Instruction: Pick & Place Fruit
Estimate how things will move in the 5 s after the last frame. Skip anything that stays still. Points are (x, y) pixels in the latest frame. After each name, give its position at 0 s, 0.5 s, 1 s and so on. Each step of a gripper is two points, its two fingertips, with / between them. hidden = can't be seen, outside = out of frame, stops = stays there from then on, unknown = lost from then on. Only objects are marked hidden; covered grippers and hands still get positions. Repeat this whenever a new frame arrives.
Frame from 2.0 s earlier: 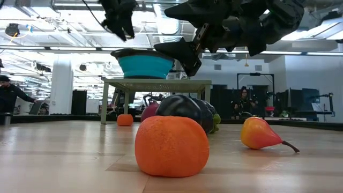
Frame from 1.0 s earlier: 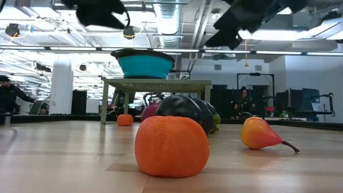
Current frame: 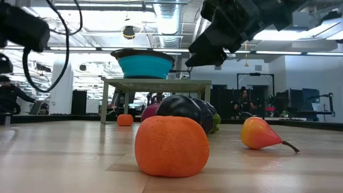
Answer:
red apple: hidden hidden hidden (153, 33) (159, 18) (164, 3) (166, 0) (167, 0) (168, 0) (170, 0) (173, 4)
robot's left gripper: outside outside (103, 79)/(107, 56) (163, 30)/(164, 5) outside (169, 3)/outside (169, 4)/outside (169, 3)/outside outside outside (150, 24)/outside
robot's right gripper: (188, 49)/(185, 63) (183, 37)/(180, 53) outside/(187, 16) (197, 12)/(190, 15) (185, 3)/(186, 5) (176, 8)/(176, 5) outside outside outside outside outside/(182, 1)

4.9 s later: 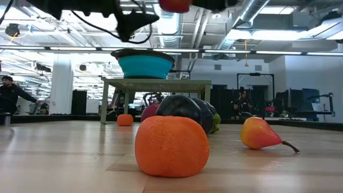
red apple: (175, 0) (168, 22) (162, 44) hidden hidden hidden hidden hidden hidden hidden hidden
robot's left gripper: (159, 19)/outside (117, 47)/(118, 34) (116, 65)/(120, 55) (118, 62)/(123, 51) (119, 61)/(124, 49) (120, 61)/(125, 48) (120, 60)/(125, 48) (119, 60)/(123, 47) (108, 33)/(101, 13) outside outside
robot's right gripper: outside outside/(178, 11) (155, 35)/(159, 38) (158, 55)/(163, 58) (157, 57)/(162, 60) (159, 59)/(163, 61) (156, 57)/(162, 60) (152, 40)/(158, 42) (144, 14)/(147, 21) (142, 5)/(145, 15) (142, 6)/(145, 15)

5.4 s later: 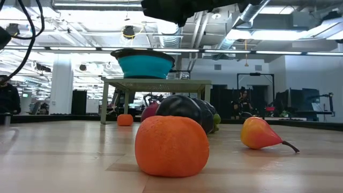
red pomegranate: hidden hidden hidden hidden (79, 108) (79, 108) (79, 108) (83, 108) (89, 108) (93, 107) (92, 103)
robot's left gripper: outside outside outside outside (37, 99)/(49, 61) outside (46, 122)/(55, 114) (65, 121)/(73, 108) (58, 119)/(62, 102) (59, 116)/(63, 97) (59, 116)/(63, 96)
robot's right gripper: (142, 4)/(144, 12) (142, 4)/(144, 12) (142, 2)/(143, 11) (141, 2)/(143, 10) (148, 21)/(148, 27) (122, 55)/(121, 62) (99, 73)/(104, 71) (85, 66)/(96, 68) (83, 100)/(103, 89) (86, 107)/(108, 102) (87, 106)/(109, 103)

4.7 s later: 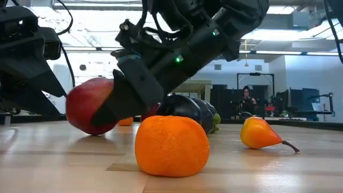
red pomegranate: (94, 106) (90, 100) (116, 72) (142, 44) (160, 38) (161, 55) (161, 59) stops
dark mangosteen with green cap: (205, 117) (205, 117) (205, 117) (205, 117) (205, 117) (205, 117) (205, 117) (205, 117) (205, 117) (202, 117) (197, 116)
dark purple cabbage: (195, 117) (195, 117) (195, 117) (195, 117) (195, 117) (195, 117) (195, 117) (195, 117) (195, 117) (192, 116) (188, 116)
robot's left gripper: (59, 116)/(63, 97) (60, 121)/(64, 103) (48, 121)/(46, 96) (72, 98)/(74, 72) (85, 85)/(88, 61) (88, 81)/(92, 56) (88, 80)/(93, 55) (92, 73)/(96, 49) (106, 52)/(109, 29) (138, 60)/(143, 40) (142, 59)/(146, 38)
robot's right gripper: (92, 118)/(113, 111) (85, 101)/(107, 101) (100, 107)/(117, 104) (140, 8)/(149, 22) (158, 38)/(167, 48) (158, 50)/(168, 59) (157, 48)/(167, 58) (158, 25)/(167, 35) (181, 28)/(185, 37) (224, 78)/(216, 80) (203, 125)/(205, 115)

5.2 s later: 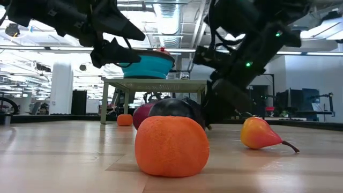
dark mangosteen with green cap: (195, 116) (176, 101) (160, 82) (153, 68) (152, 53) (150, 18) (148, 3) (147, 2) (147, 1) (156, 18) (171, 46)
dark avocado: (155, 115) (144, 116) (138, 116) stops
robot's left gripper: (142, 60)/(146, 41) (145, 85)/(153, 74) (157, 84)/(166, 62) (162, 74)/(166, 52) (162, 70)/(165, 49) (160, 22)/outside (160, 7)/outside (160, 6)/outside (160, 8)/outside (159, 10)/outside (159, 21)/outside
robot's right gripper: (193, 126)/(196, 115) (175, 117)/(176, 112) (155, 82)/(158, 78) (151, 70)/(155, 65) (161, 66)/(163, 59) (173, 53)/(179, 56) (142, 12)/(156, 18) (140, 1)/(153, 4) (138, 1)/(151, 3) outside (175, 37)/(171, 43)

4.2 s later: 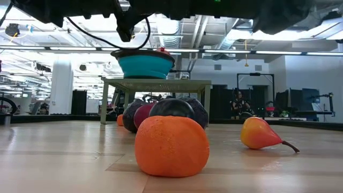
dark mangosteen with green cap: (147, 1) (162, 29) (177, 57) (189, 87) hidden hidden hidden hidden hidden hidden hidden
robot's left gripper: (160, 8)/outside (160, 16)/outside (154, 25)/(147, 11) (146, 23)/(143, 13) (146, 24)/(144, 13) (145, 26)/(144, 15) (143, 45)/(142, 33) (176, 85)/(184, 79) (176, 104)/(184, 102) (179, 105)/(186, 101) (180, 114)/(187, 111)
robot's right gripper: outside (140, 8)/(146, 8) (178, 41)/(174, 52) (188, 96)/(189, 104) (171, 120)/(175, 123) (163, 116)/(168, 119) (182, 69)/(182, 74) (205, 60)/(208, 71) (204, 61)/(208, 72) (201, 56)/(205, 68) (201, 56)/(205, 68)

